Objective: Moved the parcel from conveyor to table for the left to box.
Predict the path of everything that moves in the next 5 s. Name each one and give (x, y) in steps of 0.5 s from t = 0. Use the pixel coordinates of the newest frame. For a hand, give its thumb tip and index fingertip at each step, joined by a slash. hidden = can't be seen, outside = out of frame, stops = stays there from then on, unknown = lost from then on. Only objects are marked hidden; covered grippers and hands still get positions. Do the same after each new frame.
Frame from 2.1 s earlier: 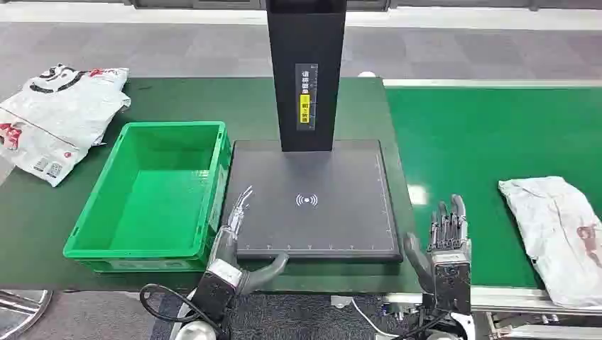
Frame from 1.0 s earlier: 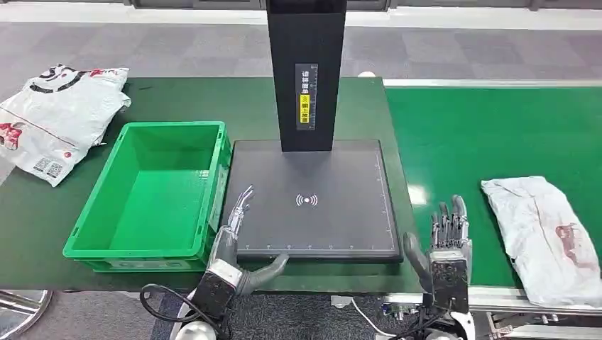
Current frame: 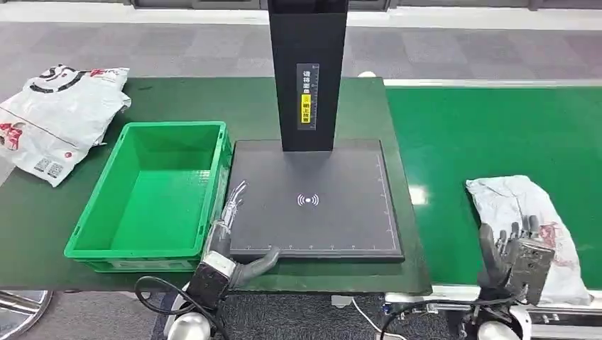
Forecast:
white poly mailer with red print: (526, 239) (518, 239) (509, 239) (500, 238) (491, 238) (476, 227) (459, 213) (447, 204) (448, 212) stops
right robot hand: (485, 225)/(532, 217) (489, 242)/(556, 211) (494, 256)/(572, 217) (501, 266)/(576, 240) (507, 277)/(580, 264) (500, 263)/(552, 251) (489, 243)/(517, 229) (483, 228)/(492, 214) (498, 230)/(509, 221) (505, 237)/(541, 221) (496, 239)/(566, 214)

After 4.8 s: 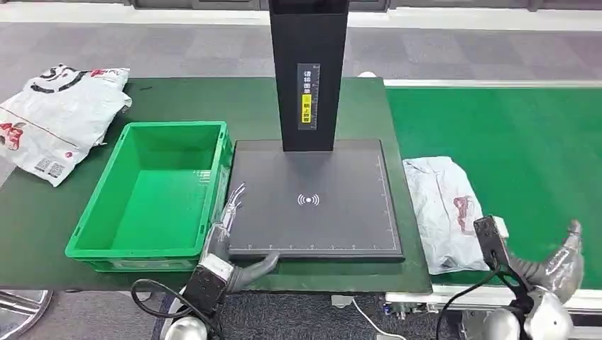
right robot hand: (499, 246)/(575, 223) (491, 229)/(553, 201) (483, 211)/(530, 180) (482, 212)/(529, 180) (464, 206)/(509, 175) (436, 197)/(477, 167) (407, 187)/(446, 159) (443, 202)/(494, 166) (445, 227)/(487, 200) (445, 243)/(477, 224) (445, 243)/(469, 228)

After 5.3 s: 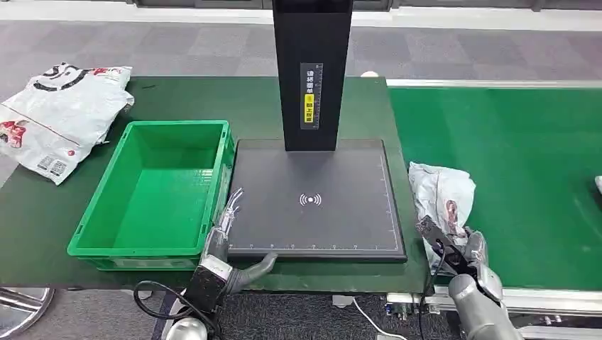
white poly mailer with red print: (442, 214) (453, 209) (414, 180) (384, 172) (349, 170) (335, 171) (322, 173) (317, 179) (315, 187) (316, 193) (316, 195)
white poly mailer with red print: (600, 185) (598, 193) (597, 203) (594, 212) (591, 220) (589, 224) (586, 229) (582, 232) (577, 234) (572, 235) (566, 235)
left robot hand: (273, 255)/(242, 190) (271, 260)/(238, 194) (274, 259)/(242, 194) (279, 258)/(248, 191) (289, 257)/(261, 188) (297, 255)/(270, 186) (304, 254)/(279, 184) (304, 255)/(280, 185) (302, 257)/(277, 188) (296, 257)/(271, 190) (292, 251)/(272, 188)
right robot hand: (444, 242)/(468, 228) (446, 224)/(462, 213) (443, 201)/(463, 192) (410, 189)/(429, 178) (370, 179)/(385, 168) (348, 182)/(366, 169) (327, 185)/(346, 170) (326, 193)/(345, 170) (330, 203)/(349, 169) (337, 221)/(361, 177) (357, 243)/(386, 189)

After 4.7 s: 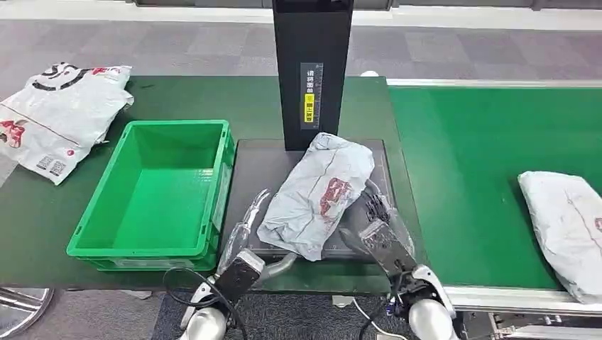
white poly mailer with red print: (317, 195) (316, 195) (317, 195) (325, 197) (338, 226) (334, 230) (330, 234) (325, 214) (330, 178) (300, 124) (268, 101)
white poly mailer with red print: (570, 235) (563, 235) (557, 235) (549, 235) (543, 235) (536, 235) (530, 235) (522, 235) (515, 235) (505, 234) (497, 233)
left robot hand: (293, 255)/(267, 192) (291, 248)/(275, 185) (305, 225)/(319, 173) (325, 228)/(341, 192) (346, 241)/(345, 219) (346, 243)/(345, 222) (346, 244)/(344, 225) (336, 225)/(342, 207) (334, 193)/(344, 175) (307, 151)/(311, 128) (279, 134)/(280, 107)
right robot hand: (341, 231)/(369, 182) (367, 252)/(398, 193) (351, 243)/(379, 185) (349, 238)/(373, 179) (352, 232)/(375, 175) (353, 235)/(378, 176) (355, 238)/(380, 177) (362, 243)/(389, 185) (372, 247)/(400, 190) (386, 251)/(417, 195) (390, 250)/(423, 196)

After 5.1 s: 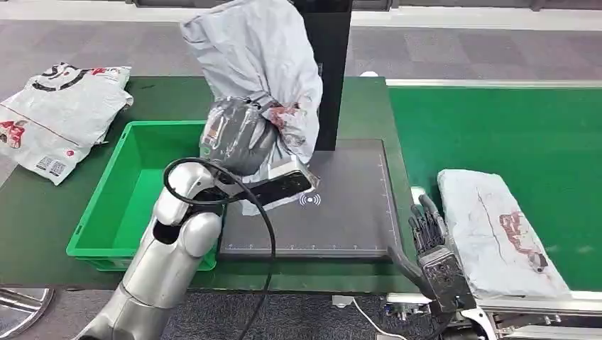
white poly mailer with red print: (262, 99) (165, 94) (118, 114) (117, 148) (131, 179) (141, 190) (156, 182) (153, 183) stops
white poly mailer with red print: (496, 233) (486, 233) (476, 232) (468, 231) (461, 231) (457, 231) (457, 232) (454, 231) stops
left robot hand: (274, 131)/(275, 104) (202, 116)/(194, 93) (160, 130)/(150, 109) (155, 160)/(144, 142) (158, 184)/(147, 168) (168, 192)/(158, 175) (210, 191)/(211, 160) (259, 222)/(261, 163) (271, 236)/(274, 174) (290, 269)/(301, 198) (308, 320)/(328, 229)
right robot hand: (390, 250)/(423, 196) (396, 242)/(431, 194) (404, 240)/(438, 193) (408, 240)/(440, 193) (411, 240)/(443, 193) (413, 239)/(449, 194) (426, 236)/(477, 196) (460, 241)/(518, 191) (468, 230)/(531, 191) (474, 243)/(531, 206) (472, 249)/(521, 218)

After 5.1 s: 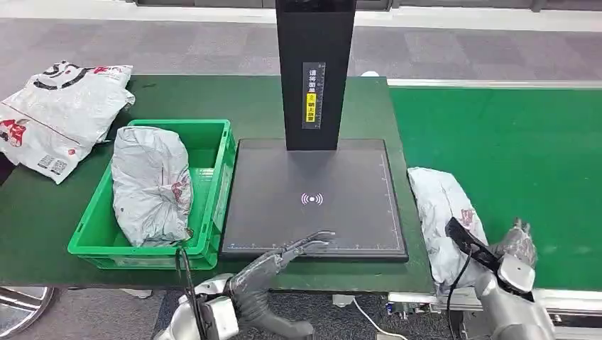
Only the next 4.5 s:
white poly mailer with red print: (450, 230) (447, 230) (448, 230) (448, 230) (448, 230) (458, 231) (472, 254) (471, 259) (429, 225) (387, 190)
left robot hand: (311, 330)/(334, 235) (293, 311)/(300, 209) (263, 291)/(253, 187) (255, 288)/(240, 184) (254, 290)/(237, 185) (251, 291)/(232, 187) (250, 290)/(231, 186) (251, 290)/(232, 186) (252, 284)/(234, 182) (254, 278)/(236, 178)
right robot hand: (471, 251)/(519, 221) (467, 258)/(511, 232) (469, 258)/(501, 244) (471, 257)/(497, 246) (474, 257)/(495, 246) (489, 244)/(502, 237) (506, 241)/(521, 233) (507, 243)/(523, 235) (459, 194)/(475, 181) (411, 145)/(427, 128)

